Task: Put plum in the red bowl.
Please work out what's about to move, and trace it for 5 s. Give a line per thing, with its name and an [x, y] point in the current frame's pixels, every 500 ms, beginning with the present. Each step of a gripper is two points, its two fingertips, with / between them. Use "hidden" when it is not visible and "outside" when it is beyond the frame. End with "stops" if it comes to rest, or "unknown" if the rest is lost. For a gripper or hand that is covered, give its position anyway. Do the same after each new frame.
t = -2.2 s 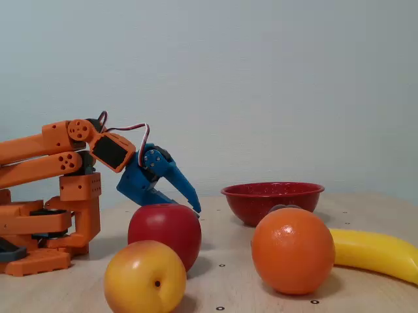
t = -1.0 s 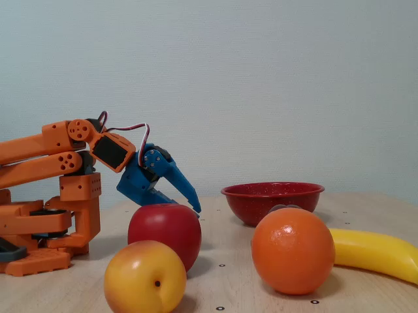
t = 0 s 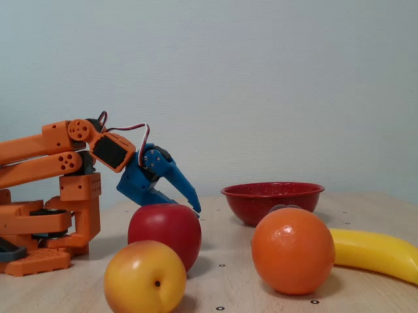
gripper: [191, 244]/[191, 244] [191, 244]/[191, 244] [184, 249]/[184, 249] [170, 214]/[170, 214] [168, 166]/[168, 166] [185, 152]/[185, 152] [208, 165]/[208, 165] [223, 184]/[246, 179] [231, 207]/[285, 203] [236, 221]/[294, 219] [240, 225]/[298, 222]

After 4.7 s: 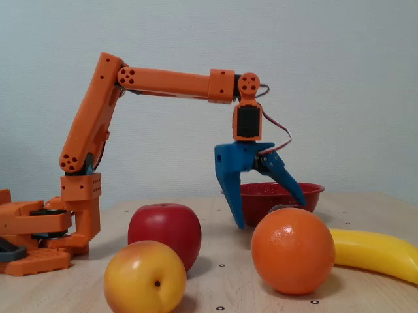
dark purple plum: [286, 228] [286, 228] [300, 227] [304, 226] [304, 226] [304, 226] [303, 226] [302, 226] [300, 226] [303, 225] [306, 226]
gripper: [239, 222]/[298, 219] [239, 224]/[295, 221] [248, 224]/[302, 216] [266, 228]/[318, 214] [276, 228]/[326, 211] [278, 233]/[329, 215] [279, 233]/[329, 215] [279, 241]/[330, 222] [283, 243]/[333, 223] stops

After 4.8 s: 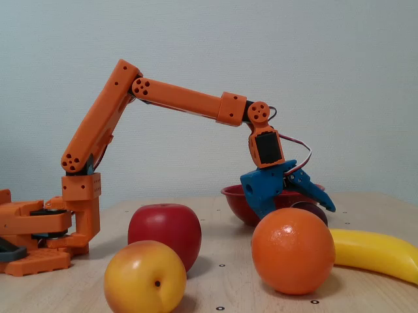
dark purple plum: [305, 225] [308, 227] [309, 228] [310, 227] [314, 226] [308, 226] [308, 227] [308, 228] [306, 224] [296, 208] [286, 191]
gripper: [285, 243]/[333, 223] [286, 249]/[321, 233] [286, 249]/[319, 234] [289, 245]/[333, 225] [298, 248]/[345, 226] [298, 248]/[345, 226] [293, 248]/[339, 227] [291, 249]/[335, 228] [291, 252]/[326, 235] [277, 250]/[311, 238] [262, 237]/[299, 229]

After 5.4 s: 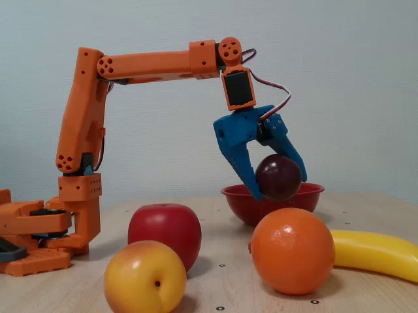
dark purple plum: [278, 177] [270, 154] [261, 130] [255, 128] [256, 155] [262, 172] [267, 190] [268, 197] stops
gripper: [260, 201]/[300, 189] [251, 196]/[292, 185] [264, 151]/[293, 135] [240, 139]/[261, 123] [250, 176]/[267, 164] [259, 204]/[272, 192] [263, 200]/[276, 184] [267, 172]/[279, 158] [270, 152]/[271, 151] [264, 137]/[264, 137] [242, 129]/[242, 129]

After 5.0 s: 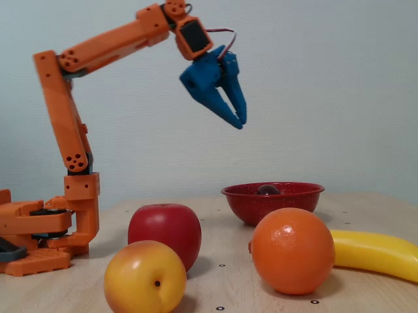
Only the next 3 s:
gripper: [242, 129]/[242, 129] [203, 143]/[203, 143] [178, 173]/[178, 173] [178, 219]/[178, 219] [202, 232]/[202, 232] [191, 243]/[191, 243] [191, 243]/[191, 243]

